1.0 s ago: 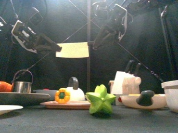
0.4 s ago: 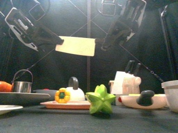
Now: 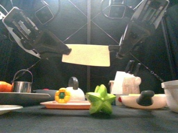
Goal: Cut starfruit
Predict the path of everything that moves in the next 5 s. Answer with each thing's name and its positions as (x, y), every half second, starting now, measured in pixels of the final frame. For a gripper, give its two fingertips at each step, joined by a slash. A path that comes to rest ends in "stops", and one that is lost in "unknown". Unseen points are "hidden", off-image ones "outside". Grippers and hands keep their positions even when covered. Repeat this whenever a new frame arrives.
toy cleaver with black handle: (91, 54) (94, 62) (98, 70) (97, 69) (98, 70) (98, 69) (98, 72) (98, 70) (100, 75) (101, 83) (101, 87)
left gripper: (70, 52)/(69, 52) (71, 58)/(70, 59) (73, 67)/(71, 67) (72, 66)/(71, 67) (73, 67)/(71, 68) (74, 68)/(72, 69) (75, 71)/(73, 72) (74, 69)/(72, 69) (75, 75)/(73, 75) (75, 83)/(74, 83) (75, 87)/(74, 88)
right gripper: (121, 56)/(118, 57) (130, 64)/(127, 65) (136, 70)/(132, 72) (135, 70)/(131, 71) (136, 70)/(132, 71) (135, 69)/(131, 71) (135, 71)/(131, 72) (135, 70)/(131, 71) (136, 73)/(133, 75) (139, 82)/(135, 83) (140, 87)/(136, 88)

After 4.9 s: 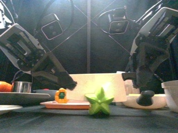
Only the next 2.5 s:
toy cleaver with black handle: (101, 86) (100, 92) (99, 97) (98, 93) (97, 78) (97, 72)
green starfruit half: (100, 102) (103, 103) (106, 108) stops
left gripper: (76, 86)/(74, 86) (74, 92)/(73, 92) (73, 96)/(71, 96) (71, 93)/(70, 93) (70, 75)/(69, 76) (72, 70)/(70, 71)
right gripper: (140, 86)/(136, 87) (140, 92)/(136, 92) (141, 98)/(137, 98) (142, 94)/(137, 95) (141, 83)/(134, 85) (142, 78)/(130, 84)

